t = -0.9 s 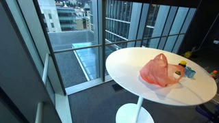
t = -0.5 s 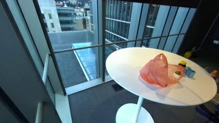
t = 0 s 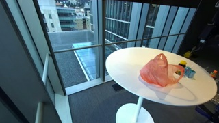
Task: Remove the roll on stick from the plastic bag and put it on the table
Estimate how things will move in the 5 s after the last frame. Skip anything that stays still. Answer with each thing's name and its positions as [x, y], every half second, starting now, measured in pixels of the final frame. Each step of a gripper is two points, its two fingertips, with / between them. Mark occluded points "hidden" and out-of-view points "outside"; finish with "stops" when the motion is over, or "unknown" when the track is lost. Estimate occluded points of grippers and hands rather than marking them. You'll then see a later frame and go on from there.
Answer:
gripper: [214, 47]/[202, 48] [195, 50]/[184, 51] [185, 57]/[173, 59] [180, 63]/[169, 64] [179, 63]/[168, 65] [173, 66]/[163, 68] [170, 72]/[161, 74] [168, 76]/[160, 79] [166, 80]/[161, 82] [165, 76]/[161, 78] [168, 70]/[164, 72]

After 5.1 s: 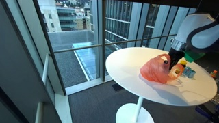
white roll-on stick: hidden [171, 72] [184, 76] [195, 76] [197, 75] [193, 74] [191, 76] [188, 77] [187, 77] stops
gripper: [169, 70]/[164, 72] [180, 73]/[175, 75] [194, 78]/[189, 80] [206, 80]/[199, 80] [208, 79]/[200, 79] [201, 77]/[194, 78] [198, 78]/[191, 78] [196, 79]/[190, 79] [195, 79]/[189, 79] [196, 80]/[188, 80] [197, 76]/[186, 77]

